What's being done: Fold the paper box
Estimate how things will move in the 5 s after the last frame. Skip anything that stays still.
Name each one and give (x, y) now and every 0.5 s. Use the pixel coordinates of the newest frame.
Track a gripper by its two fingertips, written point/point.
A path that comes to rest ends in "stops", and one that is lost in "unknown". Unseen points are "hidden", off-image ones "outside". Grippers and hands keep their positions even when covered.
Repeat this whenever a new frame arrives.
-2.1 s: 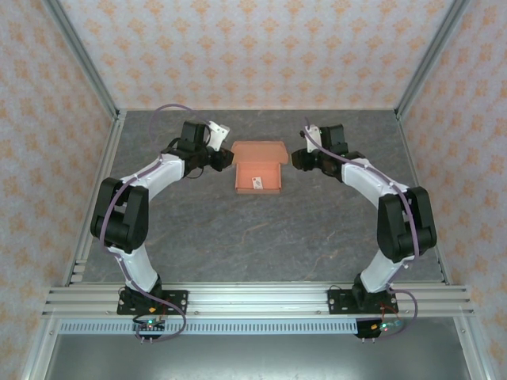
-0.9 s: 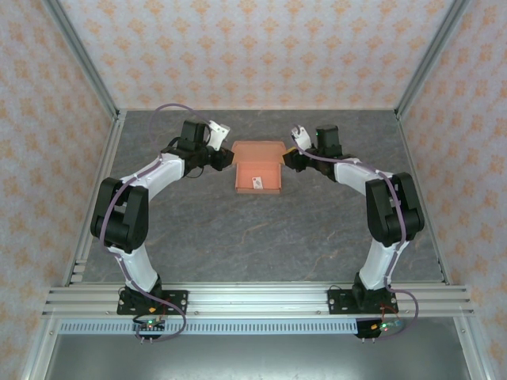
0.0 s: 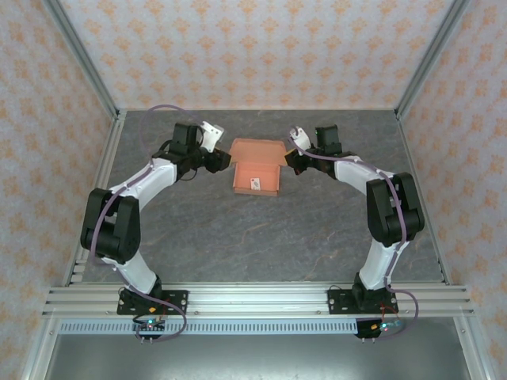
salmon paper box: (257, 166) (257, 166) (257, 165) (257, 165) (258, 163) (260, 159) (258, 161) (263, 164) (265, 170) (266, 175) (267, 180)
robot's left gripper: (221, 153)/(230, 158) (224, 153)/(234, 158) (229, 144)/(239, 150) (234, 147)/(240, 151) (237, 149)/(238, 149) (238, 147)/(238, 147) (237, 147)/(238, 148) (241, 153)/(241, 153) (242, 163)/(243, 163) (240, 167)/(242, 167) (239, 174)/(242, 173)

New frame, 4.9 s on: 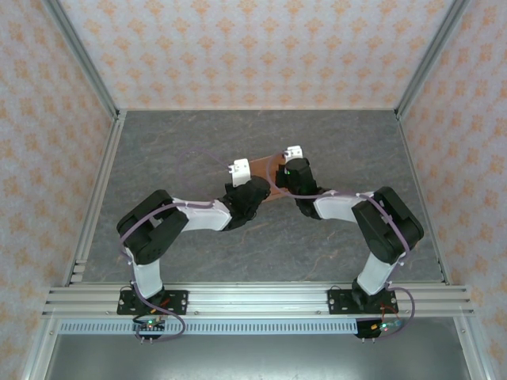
robot's left gripper: (239, 173)/(242, 172) (237, 175)/(241, 175) (240, 173)/(247, 172) (233, 164)/(245, 163) (242, 162)/(245, 163) (244, 164)/(244, 164) (245, 170)/(245, 170) (246, 175)/(246, 175) (246, 178)/(246, 178) stops
robot's right gripper: (283, 164)/(283, 164) (284, 166)/(284, 166) (286, 167)/(286, 167) (286, 166)/(286, 166) (286, 165)/(286, 165) (286, 166)/(286, 166) (287, 169)/(287, 169) (288, 173)/(288, 173) (288, 177)/(288, 177) (289, 183)/(292, 182) (297, 184)/(306, 184)

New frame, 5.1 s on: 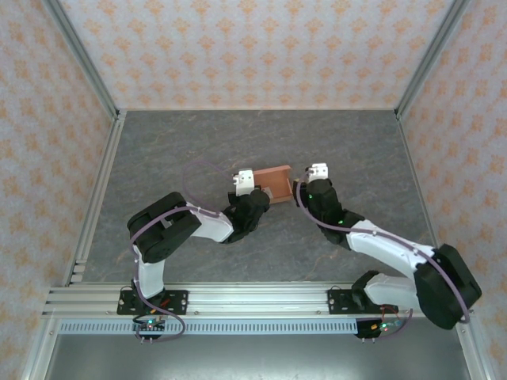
robot's left gripper: (243, 179)/(244, 179) (244, 179)/(244, 179) (244, 180)/(244, 180) (245, 181)/(245, 181) (238, 191)/(245, 191) (234, 194)/(246, 195) (231, 199)/(244, 203) (232, 185)/(246, 186) (234, 196)/(246, 197) (234, 195)/(247, 195) (229, 185)/(244, 186)
robot's right gripper: (299, 181)/(308, 180) (288, 150)/(302, 150) (277, 161)/(289, 162) (278, 168)/(289, 169) (279, 173)/(290, 173) (280, 175)/(289, 176) (281, 175)/(291, 176) (280, 178)/(290, 177) (280, 188)/(289, 188) (280, 187)/(290, 186) (288, 191)/(300, 190)

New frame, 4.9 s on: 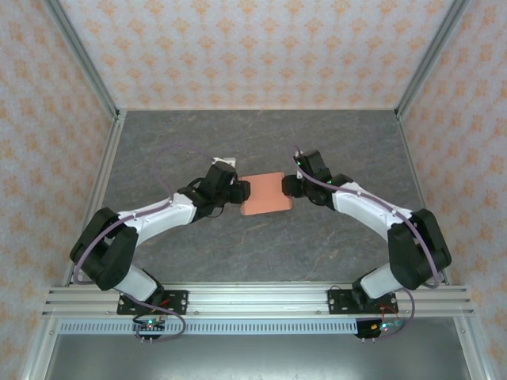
robot's left gripper: (231, 186)/(246, 187) (240, 167)/(254, 169) (252, 165)/(263, 170) (250, 173)/(260, 177) (248, 176)/(258, 178) (247, 177)/(255, 178) (245, 178)/(252, 178) (246, 179)/(252, 179) (248, 183)/(254, 182) stops
robot's right gripper: (286, 185)/(298, 184) (276, 216)/(287, 216) (269, 215)/(278, 216) (276, 197)/(284, 199) (274, 196)/(282, 199) (276, 194)/(279, 196) (276, 189)/(277, 190) (277, 187)/(278, 187) (279, 187)/(279, 187) (279, 186)/(279, 186) (279, 180)/(279, 180)

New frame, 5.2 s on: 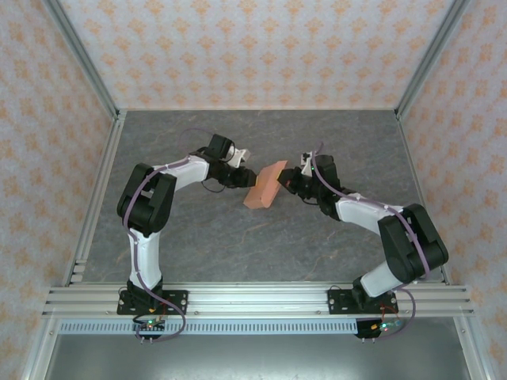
salmon paper box: (265, 185) (270, 184) (270, 184) (270, 184) (270, 183) (271, 183) (268, 186) (261, 192) (259, 196) (258, 201) (257, 203)
robot's left gripper: (250, 185)/(257, 184) (251, 194)/(258, 194) (226, 183)/(240, 184) (249, 192)/(269, 203) (257, 188)/(272, 197) (260, 187)/(270, 193) (254, 183)/(262, 190) (243, 192)/(247, 202) (241, 192)/(242, 202) stops
robot's right gripper: (277, 176)/(277, 176) (272, 173)/(272, 173) (272, 172)/(272, 172) (272, 172)/(272, 172) (272, 172)/(272, 172) (273, 172)/(274, 172) (290, 164)/(299, 166) (294, 188)/(302, 183) (287, 198)/(294, 190) (286, 195)/(291, 188) (284, 190)/(285, 188)

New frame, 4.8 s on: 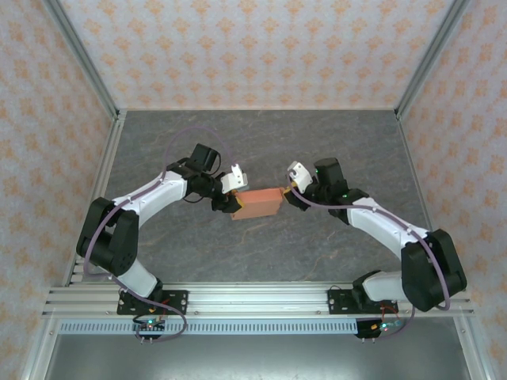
salmon paper box: (257, 203) (257, 201) (257, 196) (257, 196) stops
robot's left gripper: (242, 196)/(243, 206) (242, 194)/(244, 204) (243, 192)/(245, 201) (243, 191)/(245, 201) (244, 190)/(246, 200) (244, 190)/(246, 199) (244, 189)/(246, 199) (241, 186)/(245, 200) (239, 183)/(246, 199) (230, 179)/(240, 191) (233, 188)/(240, 194)
robot's right gripper: (285, 192)/(288, 189) (284, 188)/(284, 187) (283, 181)/(283, 181) (283, 181)/(283, 181) (284, 180)/(284, 180) stops

